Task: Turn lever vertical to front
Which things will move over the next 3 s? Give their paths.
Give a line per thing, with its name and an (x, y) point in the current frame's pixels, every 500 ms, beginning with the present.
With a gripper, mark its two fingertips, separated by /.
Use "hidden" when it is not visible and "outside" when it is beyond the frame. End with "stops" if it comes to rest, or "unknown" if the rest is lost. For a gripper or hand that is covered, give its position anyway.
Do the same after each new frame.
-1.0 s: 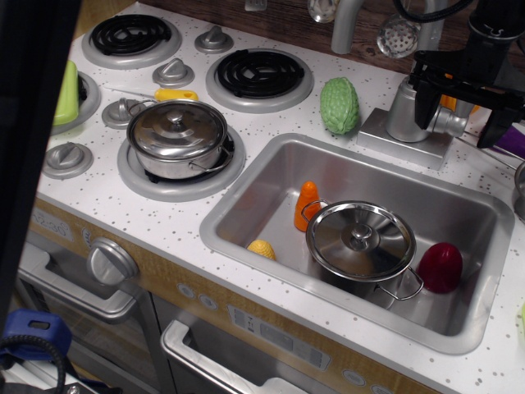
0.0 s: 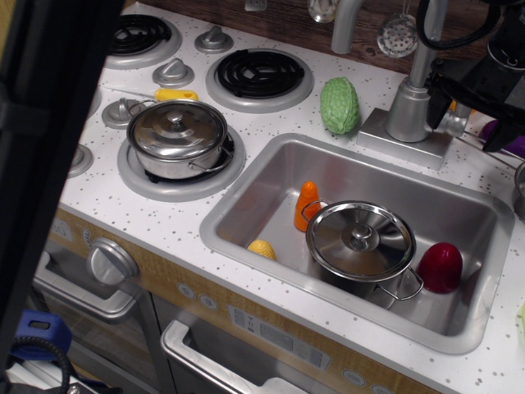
silver faucet lever: (461, 107) (461, 107) (461, 107) (461, 107) (458, 114) (455, 124) (451, 134)
black robot gripper: (432, 129)/(486, 151) (437, 118)/(487, 139) (443, 107)/(487, 126) (448, 97)/(488, 114) (443, 111)/(480, 126) (436, 131)/(471, 143) (429, 152)/(461, 161)

